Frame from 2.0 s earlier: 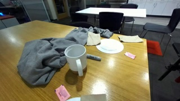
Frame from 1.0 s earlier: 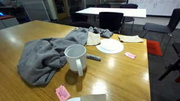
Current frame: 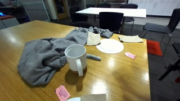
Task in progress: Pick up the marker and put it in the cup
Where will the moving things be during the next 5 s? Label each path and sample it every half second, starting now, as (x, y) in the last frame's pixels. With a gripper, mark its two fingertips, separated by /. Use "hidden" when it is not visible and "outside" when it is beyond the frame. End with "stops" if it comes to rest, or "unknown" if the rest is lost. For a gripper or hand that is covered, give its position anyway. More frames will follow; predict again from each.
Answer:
gray marker with red cap: (91, 57) (91, 57) (91, 57) (91, 57) (91, 57) (91, 57) (91, 57) (91, 56) (92, 52) (93, 41) (98, 27)
gripper: outside (124, 16)/(128, 21) (113, 30)/(115, 37) (102, 37)/(101, 46) (98, 42)/(97, 50) (97, 46)/(95, 55) (96, 49)/(94, 58) (97, 54)/(96, 60) (96, 56)/(96, 57) (96, 47)/(96, 48) (106, 27)/(105, 28)

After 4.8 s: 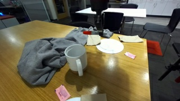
gray marker with red cap: (95, 33) (102, 19) (108, 6) hidden (110, 2) (108, 3) (107, 5) (105, 5) (104, 7) (102, 12) (96, 20)
gripper: (101, 34)/(101, 36) (110, 15)/(111, 17) (116, 4)/(117, 5) outside outside outside outside outside outside outside (105, 16)/(99, 13)

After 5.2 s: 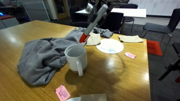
gray marker with red cap: (93, 24) (91, 28) (89, 32) (86, 32) (77, 30) (76, 31) (78, 36) (79, 44) (78, 50) (77, 57) (76, 60)
gripper: (100, 24)/(94, 21) (97, 32)/(91, 30) (95, 32)/(89, 30) (92, 33)/(86, 31) (80, 30)/(74, 27) (77, 29)/(71, 27) (79, 35)/(74, 33) (83, 43)/(73, 40) (90, 41)/(67, 35) (109, 16)/(73, 9) (132, 3)/outside

